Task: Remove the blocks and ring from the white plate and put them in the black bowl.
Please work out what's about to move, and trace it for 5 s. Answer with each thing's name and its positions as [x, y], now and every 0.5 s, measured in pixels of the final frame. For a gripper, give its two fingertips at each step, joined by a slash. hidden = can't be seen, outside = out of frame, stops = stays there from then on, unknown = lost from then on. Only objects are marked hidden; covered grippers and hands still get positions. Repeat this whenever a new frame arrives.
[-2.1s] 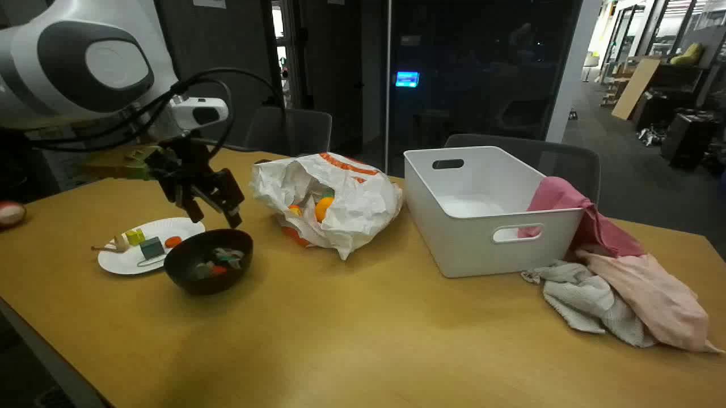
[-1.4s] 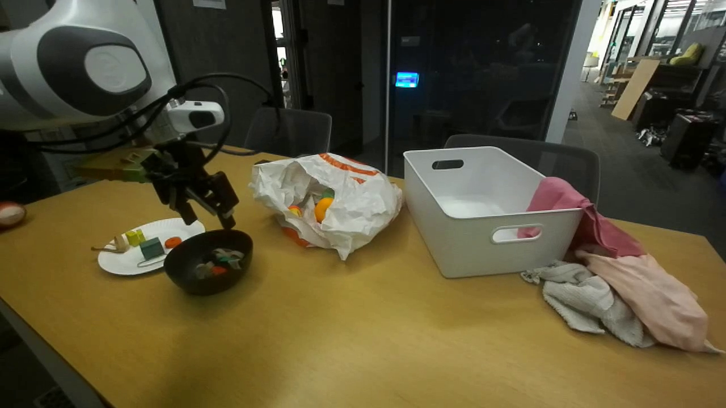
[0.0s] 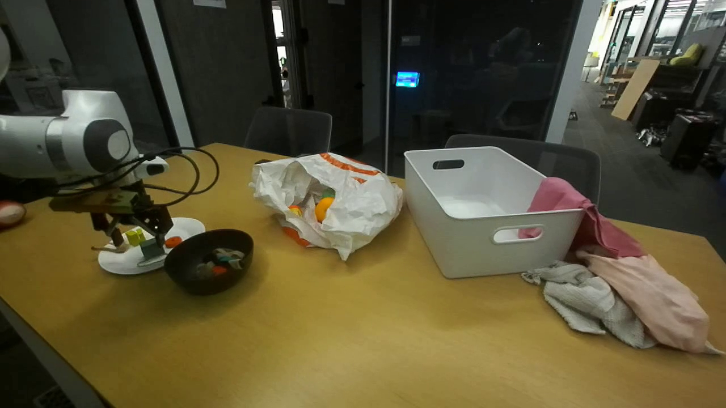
green block: [152, 248] [150, 249] [140, 252] [132, 255] [132, 255] [129, 256] [130, 256] [132, 252] [146, 247] [174, 242] [202, 238]
yellow block: [135, 237] [132, 237] [120, 239] [117, 240] [117, 240] [114, 240] [104, 243] stops
wooden block with stick: [117, 245] [114, 245] [102, 247] [98, 248] [98, 248] [94, 248] [84, 249] stops
orange ring: [172, 241] [170, 241] [160, 242] [155, 243] [155, 243] [153, 240] [146, 239] stops
white paper plate: [151, 246] [148, 246] [138, 247] [135, 248] [135, 248] [131, 246] [124, 247] stops
gripper: [161, 246]/[122, 245] [174, 248]/[144, 247] [154, 250]/[144, 251] [147, 240]/[135, 243] [147, 247]/[112, 250] [144, 266]/[115, 268] [148, 263]/[118, 265] [142, 264]/[128, 265] [146, 235]/[132, 238] [191, 198]/[179, 201] [211, 239]/[199, 239]

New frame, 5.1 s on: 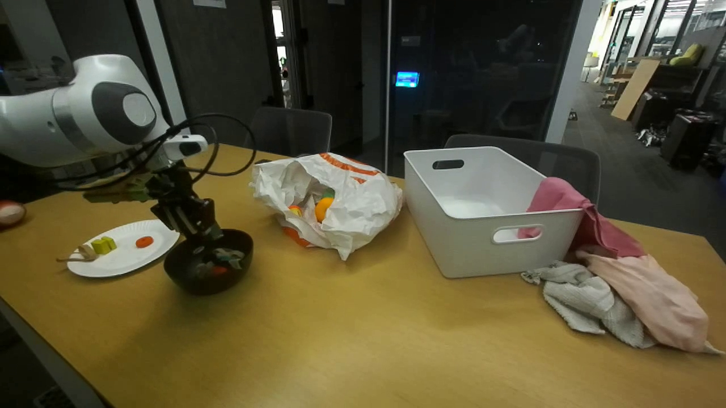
yellow block: [104, 245] [104, 245] [104, 245] [104, 245] [103, 245] [102, 244] [101, 238] [101, 231] [100, 224] [132, 225] [163, 225]
wooden block with stick: [84, 253] [84, 253] [84, 253] [84, 252] [84, 252] [82, 250] [83, 244] [85, 237] [86, 230] [118, 230] [150, 229]
gripper: [210, 244]/[198, 244] [205, 241]/[175, 242] [134, 238]/[91, 241] [113, 249]/[66, 258] [126, 247]/[84, 256] [117, 233]/[75, 241] [128, 240]/[87, 248] [117, 246]/[98, 250] [113, 228]/[98, 231] [144, 192]/[130, 195] [195, 188]/[183, 189]

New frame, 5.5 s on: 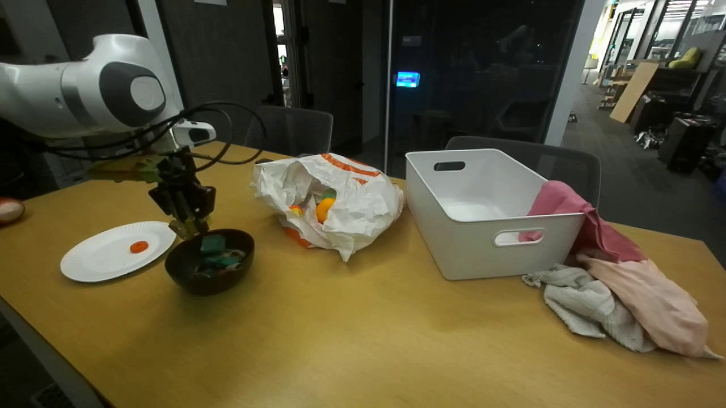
yellow block: [193, 226] [212, 249] [228, 257] stops
wooden block with stick: [180, 229] [187, 255] [192, 266] stops
orange ring: [138, 247] [138, 247] [138, 247] [138, 247] [138, 247] [138, 247] [136, 246] [138, 243] [160, 209] [185, 193] [201, 219]
gripper: [205, 232]/[193, 231] [215, 239]/[189, 238] [185, 232]/[148, 231] [142, 244]/[98, 249] [142, 240]/[100, 246] [151, 247]/[112, 252] [149, 248]/[122, 251] [147, 245]/[130, 247] [167, 210]/[151, 213] [203, 186]/[189, 188] [213, 227]/[199, 227]

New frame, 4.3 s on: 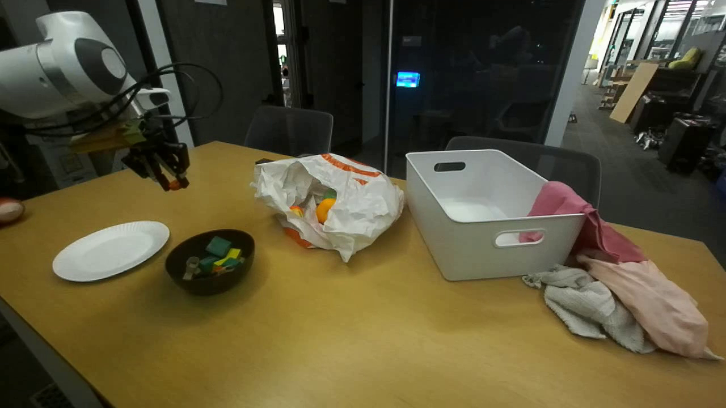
orange ring: [175, 185] [196, 203] [207, 237] [214, 253] stops
gripper: [186, 186]/[171, 189] [208, 206]/[193, 207] [219, 246]/[205, 246] [230, 247]/[204, 245] [216, 231]/[185, 231] [221, 227]/[195, 223] [251, 217]/[232, 205] [272, 244]/[255, 229] [255, 266]/[229, 248] [247, 279]/[216, 260] [243, 284]/[210, 266]

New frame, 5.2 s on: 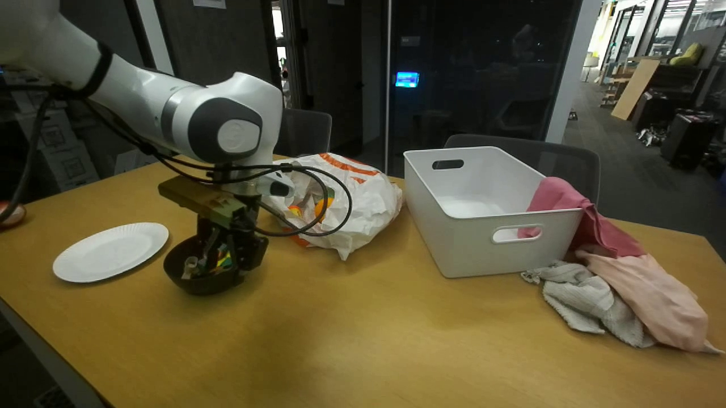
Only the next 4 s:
orange ring: [211, 256] [205, 256] [205, 255] [205, 263] [206, 273] stops
dark spoon: hidden [224, 267] [222, 262] [223, 240] [239, 214] [272, 209] [291, 231] [290, 265] [288, 298]
gripper: [239, 286]/[213, 271] [228, 280]/[220, 276] [226, 272]/[220, 270] [228, 243]/[222, 241] [240, 210]/[234, 208] [273, 193]/[267, 191] [286, 232]/[279, 232] [262, 267]/[255, 269] [267, 267]/[237, 279]

